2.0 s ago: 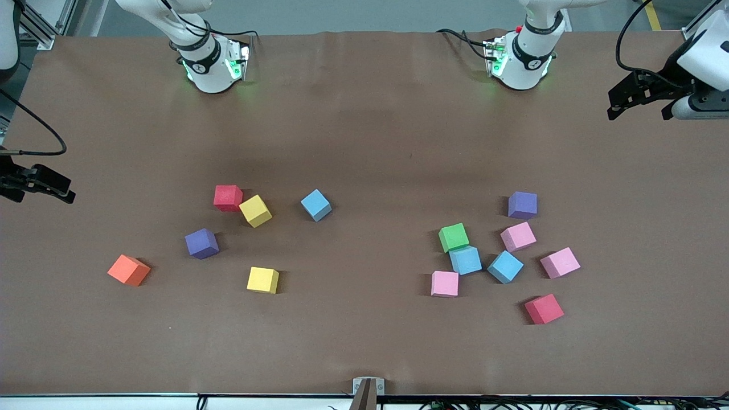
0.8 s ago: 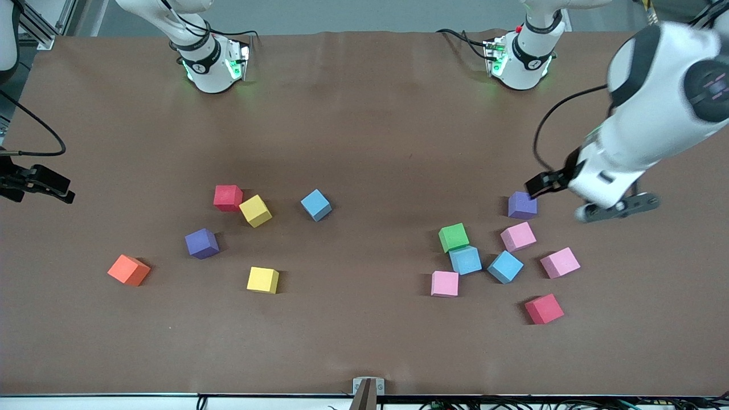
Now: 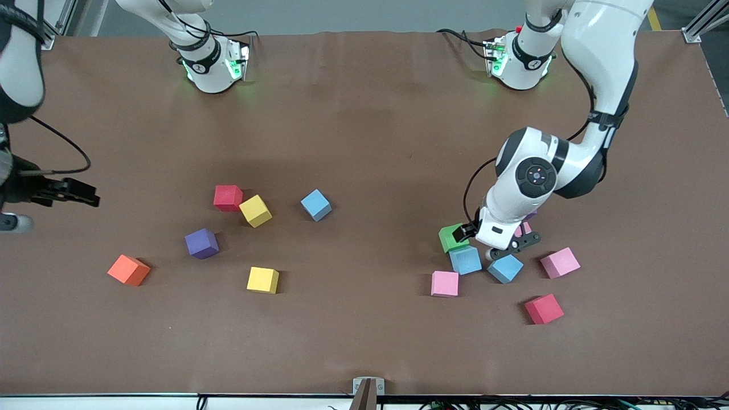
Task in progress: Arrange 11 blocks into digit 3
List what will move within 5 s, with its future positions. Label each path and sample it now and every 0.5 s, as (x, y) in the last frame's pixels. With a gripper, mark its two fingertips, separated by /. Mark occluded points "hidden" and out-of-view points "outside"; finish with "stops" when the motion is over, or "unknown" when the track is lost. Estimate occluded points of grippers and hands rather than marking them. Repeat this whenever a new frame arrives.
green block: (453, 238) (453, 238) (453, 238) (445, 236) hidden (373, 164) (369, 155) (371, 156) (368, 156) (366, 153) (365, 151)
robot's left gripper: (461, 239)/(489, 227) (443, 236)/(471, 227) (441, 239)/(468, 231) (435, 237)/(452, 232) (384, 194)/(402, 193) (363, 162)/(380, 162) (361, 154)/(377, 153) (362, 155)/(379, 155) (360, 156)/(376, 156) (357, 153)/(373, 153) (355, 151)/(373, 151)
robot's right gripper: (56, 203)/(99, 203) (115, 214)/(150, 213) (152, 215)/(185, 212) (179, 210)/(210, 207) (194, 202)/(224, 199) (202, 199)/(231, 197) (211, 197)/(240, 195) (213, 196)/(241, 195) (218, 195)/(241, 194) (222, 195)/(239, 194) (219, 192)/(235, 198)

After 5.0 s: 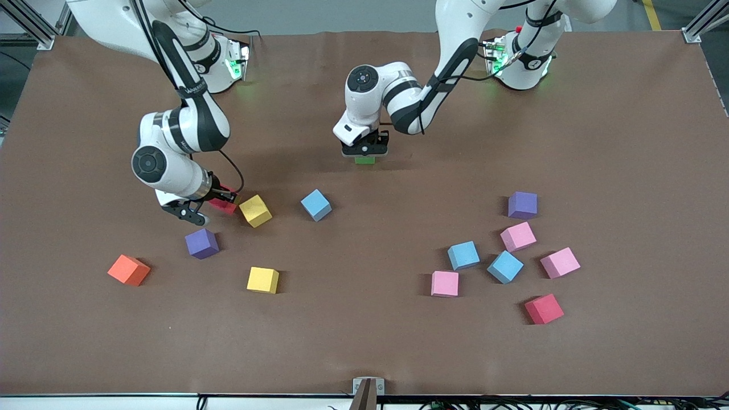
red block: (224, 200) (240, 182) (266, 162) (299, 153) (323, 153) (330, 154) (334, 154) (338, 153) stops
robot's left gripper: (354, 151)/(374, 151) (347, 149)/(375, 148) (359, 158)/(389, 154) (418, 211)/(449, 201) (450, 241)/(482, 235) (455, 257)/(486, 251) (452, 260)/(482, 254) (450, 259)/(479, 251) (452, 258)/(477, 251) stops
robot's right gripper: (219, 192)/(235, 199) (229, 172)/(242, 185) (269, 150)/(278, 166) (303, 142)/(308, 160) (326, 146)/(329, 162) (333, 147)/(335, 164) (337, 147)/(338, 163) (341, 146)/(343, 162) stops

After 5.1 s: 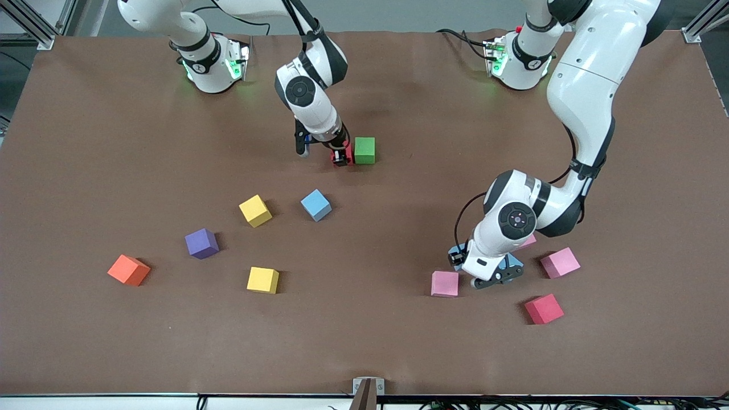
light blue block: (462, 256) (459, 244) (437, 213) (411, 184) (394, 157) (392, 153) (390, 150) stops
robot's left gripper: (457, 263)/(475, 256) (458, 252)/(473, 241) (437, 222)/(444, 205) (411, 190)/(412, 174) (397, 163)/(396, 147) (393, 154)/(392, 139) (393, 157)/(392, 142) (390, 159)/(389, 143) (388, 158)/(387, 142) (387, 159)/(386, 141) (383, 165)/(382, 140)
robot's right gripper: (345, 145)/(347, 161) (346, 144)/(348, 160) (349, 145)/(350, 160) (349, 135)/(352, 157) (346, 138)/(348, 164) (336, 137)/(337, 165) (311, 131)/(314, 161) (252, 146)/(259, 179) (205, 184)/(226, 210) (228, 198)/(254, 219) (286, 190)/(305, 214)

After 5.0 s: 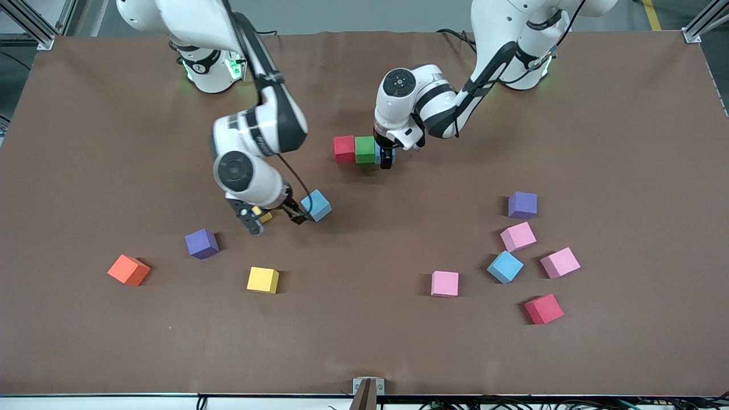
light blue block: (316, 205) (316, 205) (316, 205) (316, 205) (316, 205) (321, 202) (333, 196) (336, 190) (343, 185) stops
robot's left gripper: (383, 165)/(382, 140) (385, 163)/(384, 137) (389, 168)/(387, 141) (428, 217)/(428, 185) (470, 271)/(472, 238) (473, 298)/(475, 266) (479, 303)/(489, 274) (501, 312)/(522, 288) (529, 309)/(559, 293) (559, 285)/(598, 270) (589, 227)/(636, 215)
robot's right gripper: (284, 189)/(302, 214) (309, 191)/(324, 215) (307, 193)/(323, 217) (310, 193)/(324, 213) (312, 197)/(321, 211) (315, 193)/(327, 204) (326, 188)/(342, 193) (326, 187)/(343, 187) (332, 183)/(349, 183) stops

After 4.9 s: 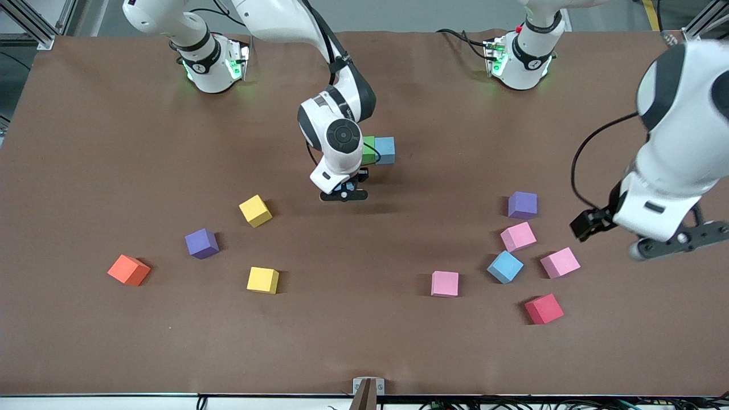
robot's left gripper: (582, 237)/(628, 225) (607, 195)/(657, 186) (622, 160)/(674, 154) (632, 143)/(684, 140) (634, 144)/(687, 139) (631, 149)/(683, 145) (641, 148)/(693, 143) stops

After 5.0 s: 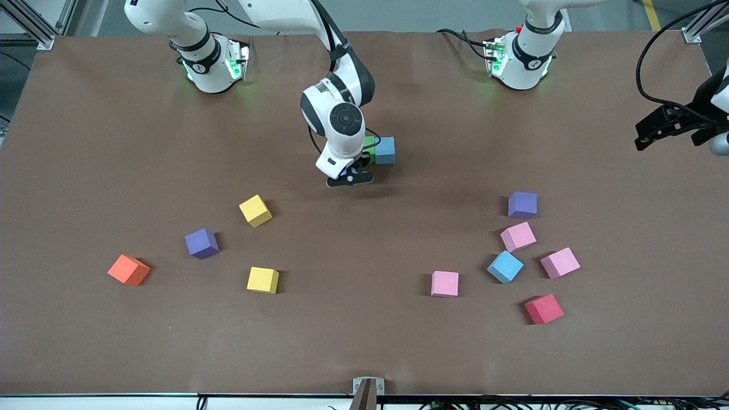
robot's left gripper: (639, 147)/(691, 142) (638, 147)/(690, 142) (636, 147)/(688, 142) (635, 147)/(687, 143) (631, 148)/(684, 144) (629, 149)/(681, 145) (628, 150)/(681, 148) (623, 154)/(675, 152) stops

